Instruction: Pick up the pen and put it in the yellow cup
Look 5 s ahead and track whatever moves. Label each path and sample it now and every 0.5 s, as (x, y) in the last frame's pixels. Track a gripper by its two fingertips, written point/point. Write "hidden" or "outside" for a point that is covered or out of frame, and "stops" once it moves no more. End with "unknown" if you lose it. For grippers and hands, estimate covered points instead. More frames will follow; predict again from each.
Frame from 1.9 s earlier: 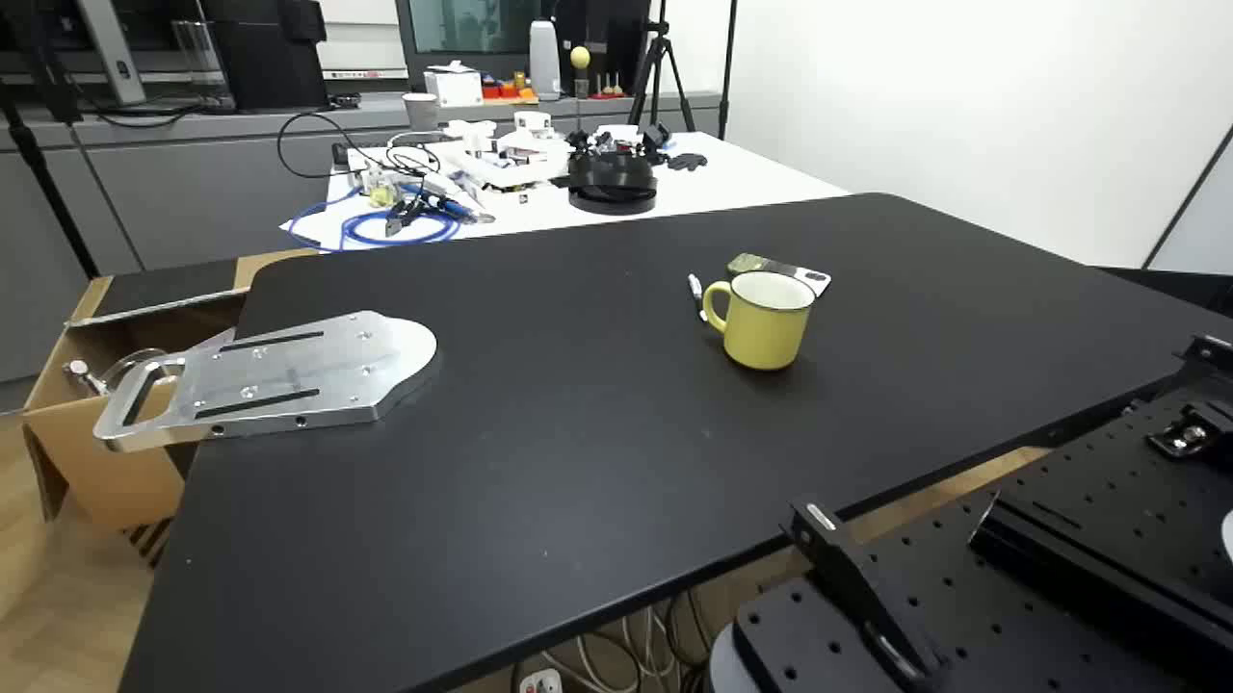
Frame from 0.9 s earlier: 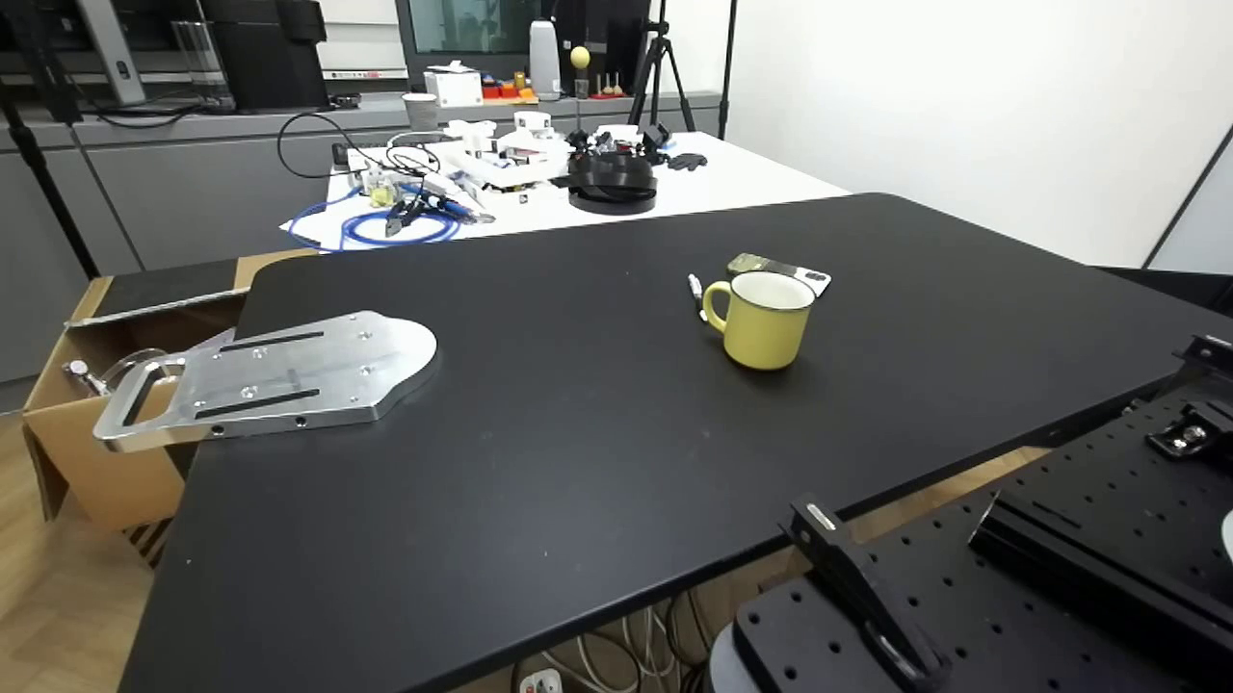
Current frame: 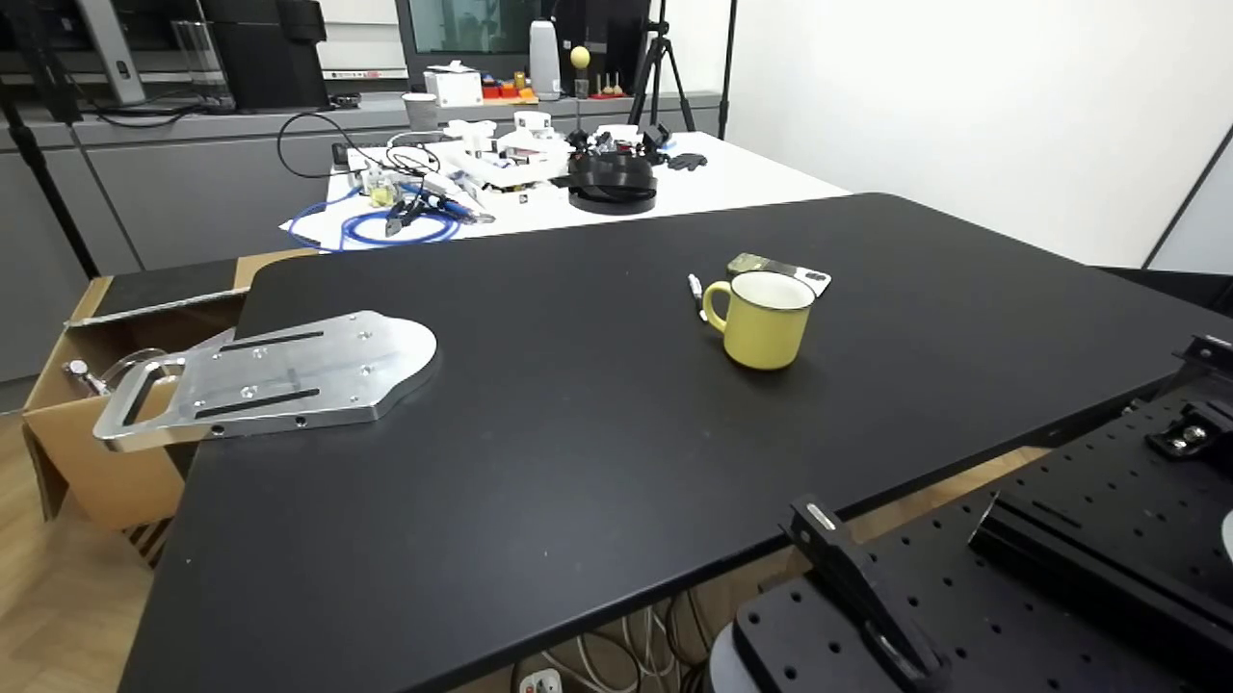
gripper: outside outside (780, 72)/(713, 57) (757, 94)/(693, 77) (756, 93)/(693, 76) (757, 97)/(693, 80) (751, 129)/(690, 116) (738, 161)/(679, 150) (725, 204)/(667, 195) (722, 231)/(664, 224) (726, 255)/(668, 248)

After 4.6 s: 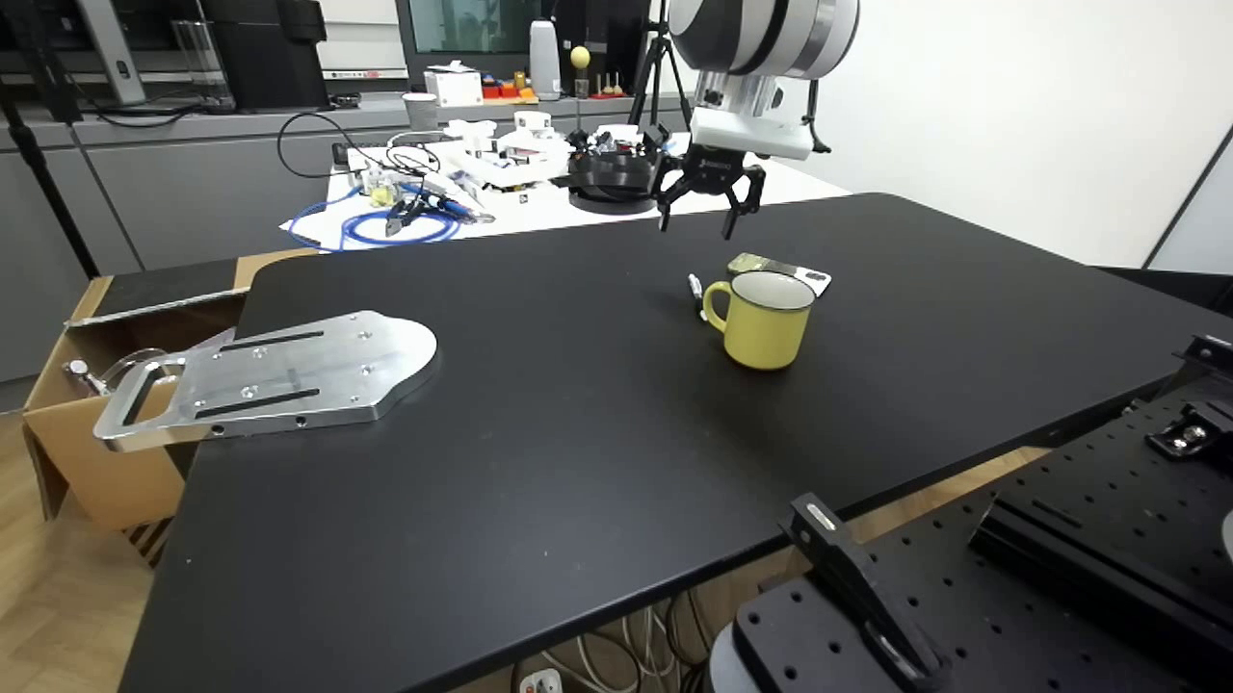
white pen: (697, 296) (697, 296) (697, 296) (697, 296) (697, 296) (706, 283) (717, 266) (725, 246) (730, 220) (734, 193) (734, 181)
gripper: (722, 236)/(665, 229) (726, 259)/(669, 253) (728, 276)/(671, 269) (729, 283)/(673, 277) (723, 289)/(681, 285) (710, 285)/(697, 284) (720, 273)/(710, 272) (728, 232)/(718, 231) (735, 213)/(724, 212) (740, 195)/(729, 194) (735, 182)/(724, 181)

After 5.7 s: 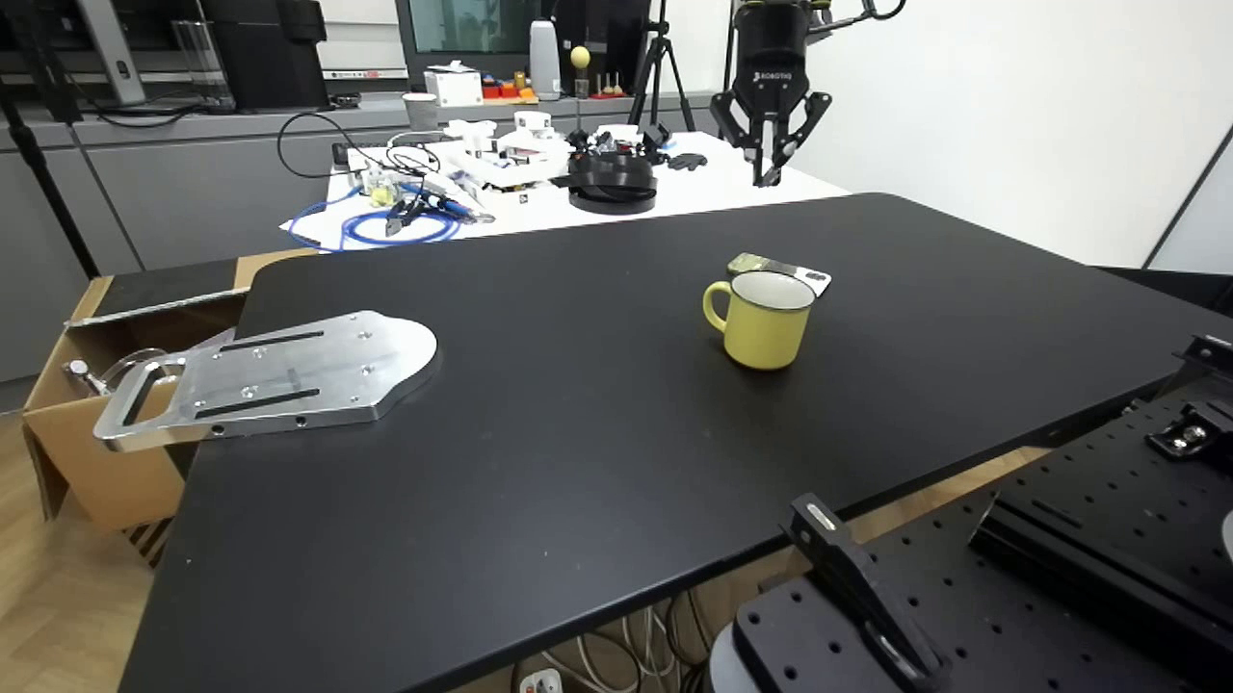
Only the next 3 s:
white pen: (767, 177) (772, 198) (776, 219) (767, 242) (765, 257) (765, 267) (768, 295)
gripper: (772, 186)/(758, 185) (792, 200)/(778, 199) (783, 230)/(768, 229) (772, 252)/(758, 250) (770, 273)/(756, 270) stops

